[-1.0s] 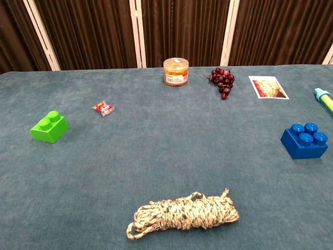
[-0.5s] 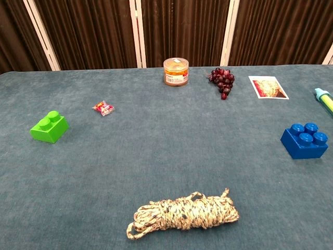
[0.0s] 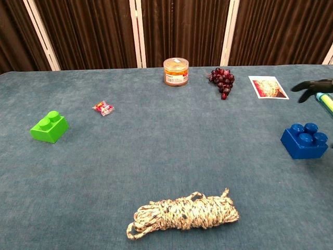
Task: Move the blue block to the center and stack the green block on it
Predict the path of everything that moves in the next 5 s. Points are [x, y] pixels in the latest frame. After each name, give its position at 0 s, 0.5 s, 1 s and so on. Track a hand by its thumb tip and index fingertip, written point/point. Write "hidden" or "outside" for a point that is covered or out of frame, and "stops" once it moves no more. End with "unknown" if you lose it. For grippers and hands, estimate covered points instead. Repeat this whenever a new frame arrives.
blue block: [304, 142] [304, 142] [304, 141] [240, 123] [173, 137] [161, 142] [160, 137] stops
left robot hand: outside outside outside outside outside outside outside outside outside [23, 136]/[56, 93] [40, 140]/[70, 105]
right robot hand: [331, 147]/[292, 90] [306, 151]/[269, 107] [312, 152]/[290, 127] [252, 135]/[227, 110] [189, 142]/[156, 131] [176, 146]/[144, 139] [209, 124]/[149, 100] [318, 106]/[277, 49] outside outside outside

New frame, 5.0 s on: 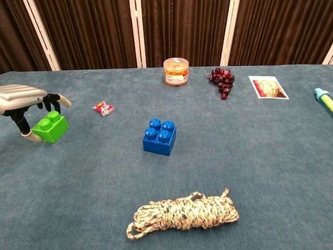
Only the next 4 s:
green block: [50, 128] [58, 117] [115, 105] [156, 119] [159, 121] [160, 125] stops
left robot hand: [40, 140]/[70, 105] [50, 129]/[67, 102] [107, 118]/[125, 89] [150, 131]/[169, 103] [155, 133]/[171, 106] [156, 137]/[171, 111] [157, 139]/[175, 109] [148, 132]/[181, 87] [124, 106]/[156, 57]

